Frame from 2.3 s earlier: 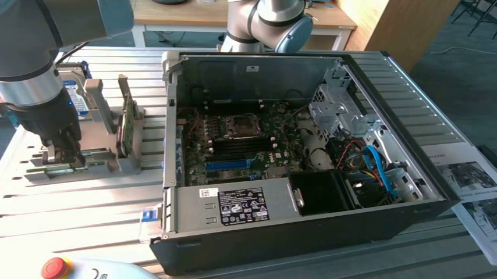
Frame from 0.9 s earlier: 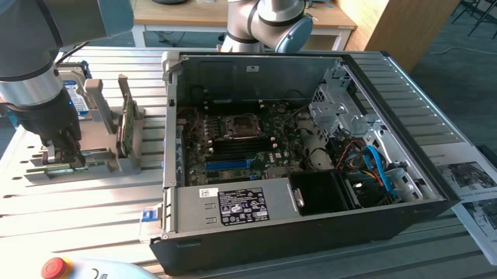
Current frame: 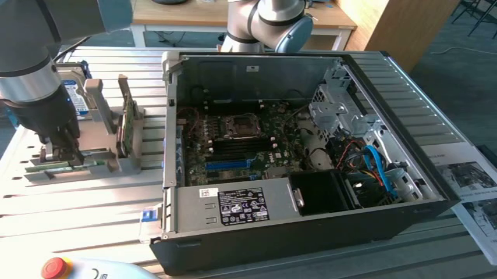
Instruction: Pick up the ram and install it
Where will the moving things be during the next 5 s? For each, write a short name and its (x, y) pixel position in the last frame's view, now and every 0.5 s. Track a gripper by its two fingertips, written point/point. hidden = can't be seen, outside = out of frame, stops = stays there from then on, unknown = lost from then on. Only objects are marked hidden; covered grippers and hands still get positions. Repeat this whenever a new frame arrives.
green RAM stick: (66, 169) (64, 165) (60, 160) (57, 157) (52, 151) (49, 147) (46, 145) (41, 139) (36, 131) (31, 124) (27, 118)
gripper: (78, 162)/(77, 163) (75, 159)/(75, 160) (73, 156)/(73, 157) (70, 152)/(70, 152) (66, 146)/(66, 147) (64, 142)/(63, 143) (61, 139)/(61, 139) (54, 128)/(53, 129) (51, 124)/(50, 125) (47, 118)/(47, 119) (44, 114)/(43, 115)

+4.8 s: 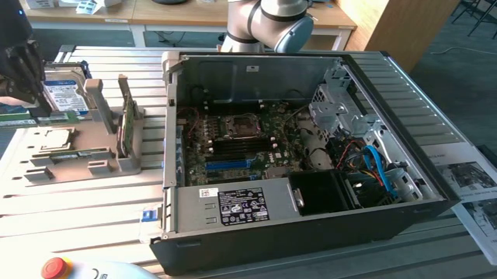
green RAM stick: (28, 120) (25, 116) (21, 111) (16, 105) (13, 100) (10, 96) (8, 93) (8, 93) (8, 93) (8, 93) (15, 94)
gripper: (45, 116)/(45, 117) (42, 111)/(41, 111) (38, 106)/(38, 107) (34, 101)/(34, 102) (30, 95)/(30, 96) (27, 90)/(27, 91) (25, 87)/(24, 88) (25, 87)/(25, 88) (25, 87)/(25, 88) (25, 88)/(25, 89) (29, 89)/(29, 90)

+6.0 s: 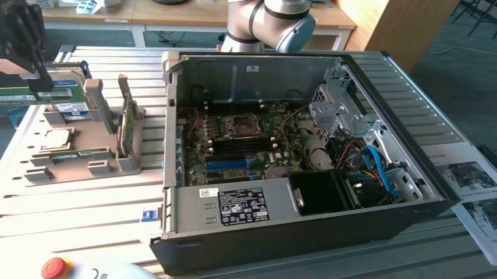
green RAM stick: (30, 95) (38, 96) (47, 97) (55, 98) (64, 99) (65, 99) (67, 99) (68, 99) (68, 99) stops
gripper: (45, 91)/(45, 92) (55, 92)/(55, 93) (66, 94)/(65, 94) (76, 95)/(76, 95) (83, 95)/(83, 96) (83, 95)/(83, 96) (86, 94)/(85, 95) (86, 94)/(86, 95) (87, 94)/(87, 95) stops

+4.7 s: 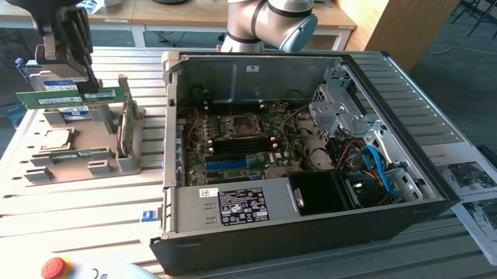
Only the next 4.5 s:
green RAM stick: (71, 98) (71, 98) (71, 98) (72, 98) (72, 98) (73, 98) (80, 98) (94, 98) (110, 99) (127, 100)
gripper: (90, 92)/(90, 93) (90, 92)/(90, 93) (90, 92)/(89, 93) (90, 92)/(89, 93) (90, 92)/(89, 93) (90, 92)/(89, 93) (94, 93)/(94, 94) (109, 94)/(109, 95) (125, 95)/(125, 96) (141, 96)/(141, 97)

